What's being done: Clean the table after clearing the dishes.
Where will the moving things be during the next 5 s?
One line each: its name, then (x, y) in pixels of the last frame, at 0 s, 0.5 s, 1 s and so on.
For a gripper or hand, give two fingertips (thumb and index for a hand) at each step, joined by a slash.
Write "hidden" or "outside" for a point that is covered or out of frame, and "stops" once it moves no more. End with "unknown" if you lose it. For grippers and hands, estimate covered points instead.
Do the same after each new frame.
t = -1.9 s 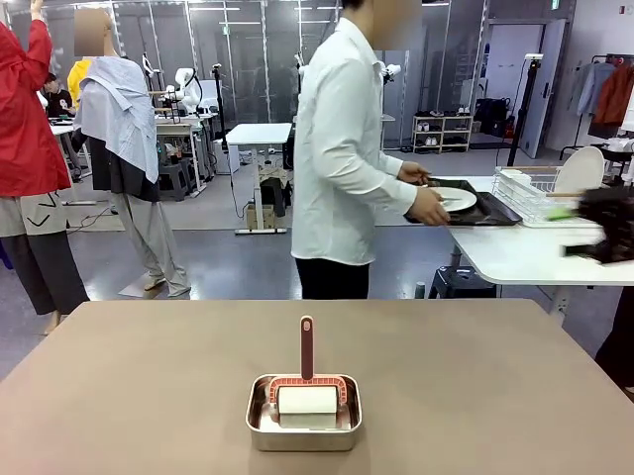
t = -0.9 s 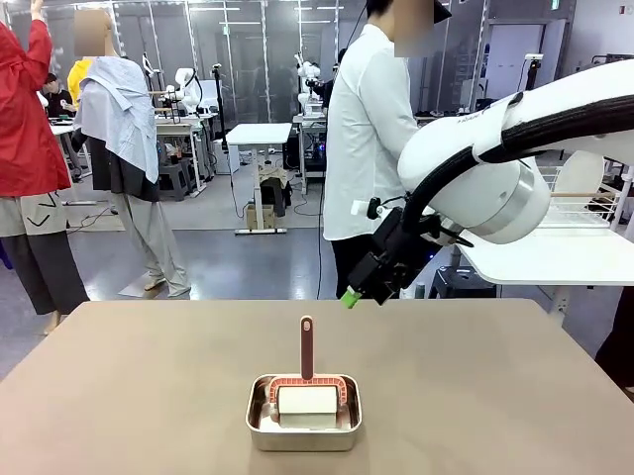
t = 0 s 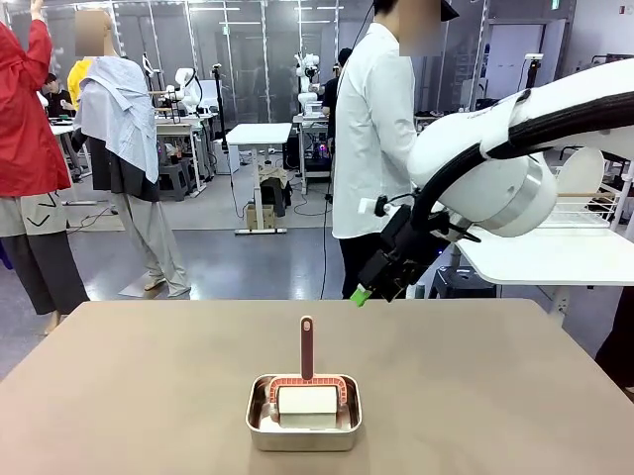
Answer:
pink lint roller: (308, 379) (308, 379) (308, 379) (308, 379) (308, 379) (308, 379) (307, 375) (303, 352) (334, 323) (383, 328) (384, 323)
dark gray cloth: hidden (451, 185) (439, 187) hidden hidden hidden hidden hidden hidden (463, 139) hidden
metal fork: hidden (473, 207) (471, 207) hidden hidden hidden hidden hidden hidden (459, 134) (514, 135)
human hand on the left: outside (467, 204)/(466, 215) (470, 201)/(466, 210) outside outside outside outside outside outside (455, 137)/(461, 142) (511, 136)/(516, 141)
robot's right gripper: (384, 301)/(355, 302) (349, 304)/(335, 321) (314, 305)/(317, 329) (306, 314)/(311, 337) (303, 332)/(307, 352) (304, 348)/(305, 352) (306, 347)/(307, 353) (309, 342)/(309, 346) (338, 274)/(332, 275) (407, 313)/(399, 308) (408, 311)/(401, 305)

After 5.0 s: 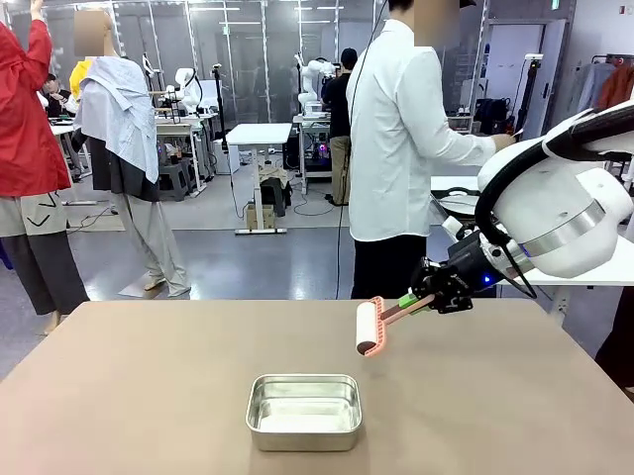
pink lint roller: (384, 323) (389, 334) (393, 348) (407, 359) (460, 360) (506, 359) (555, 358) (558, 351) (562, 348) (564, 345) (555, 334)
dark gray cloth: hidden (444, 158) hidden hidden (459, 167) (477, 162) (473, 152) (469, 134) (469, 136) (464, 127) hidden
table knife: (464, 202) (464, 202) (464, 202) (464, 195) (466, 163) (475, 149) (466, 145) (459, 126) (459, 128) (468, 121) (524, 131)
human hand on the left: (511, 136)/(516, 141) outside outside (466, 191)/(463, 199) (466, 159)/(468, 166) (469, 146)/(473, 151) (456, 145)/(461, 149) outside outside outside (517, 143)/(522, 150)
robot's right gripper: (408, 311)/(401, 305) (413, 324)/(406, 318) (412, 342)/(405, 336) (430, 345)/(423, 339) (484, 345)/(477, 340) (532, 339)/(522, 336) (573, 334)/(562, 333) (583, 319)/(571, 319) stops

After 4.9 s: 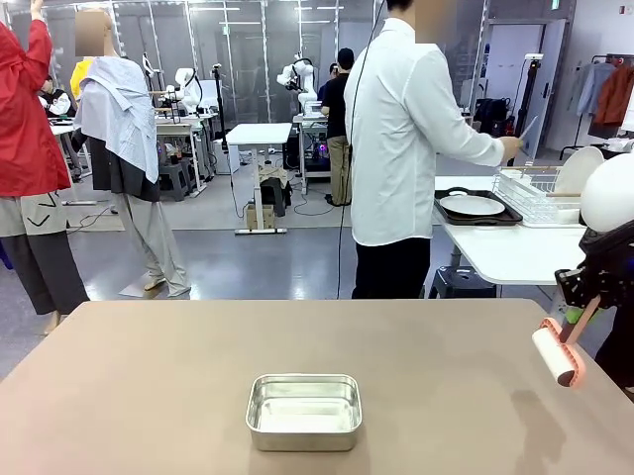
pink lint roller: (564, 345) (522, 290) (379, 270) (307, 340) (308, 343) (307, 361) (305, 373) (303, 381) stops
human hand on the left: (517, 139)/(522, 144) (515, 162)/(520, 170) outside outside outside outside outside outside outside outside outside
robot's right gripper: (585, 320)/(573, 319) (543, 270)/(533, 273) (389, 244)/(385, 253) (305, 315)/(306, 326) (305, 319)/(306, 330) (306, 338)/(308, 348) (300, 350)/(300, 359) (302, 352)/(302, 363) (300, 333)/(301, 360) (300, 325)/(302, 357) (301, 325)/(303, 356)

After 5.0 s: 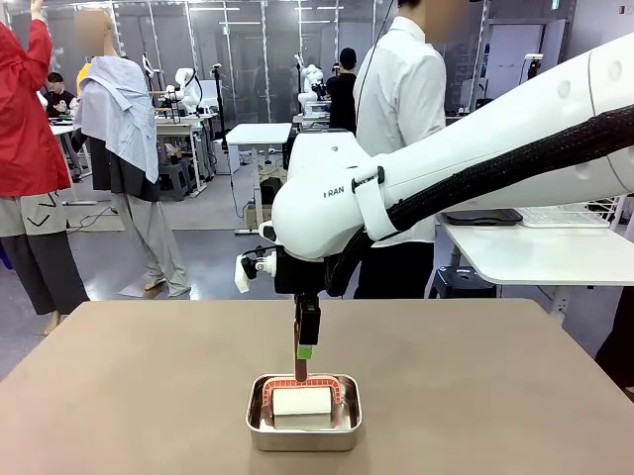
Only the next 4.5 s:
human hand on the left: outside outside outside outside (412, 238)/(396, 245) (434, 233)/(421, 240) (424, 236)/(411, 243) (397, 241)/(384, 250) (338, 250)/(328, 258) (257, 260)/(253, 268)
human hand on the right: outside outside outside outside (431, 184)/(443, 177) outside outside (398, 225)/(399, 232) (383, 238)/(385, 246) (358, 259)/(362, 269)
robot's right gripper: (301, 325)/(303, 356) (301, 325)/(303, 356) (302, 322)/(303, 353) (387, 257)/(370, 265) (603, 320)/(583, 297) outside outside outside stops

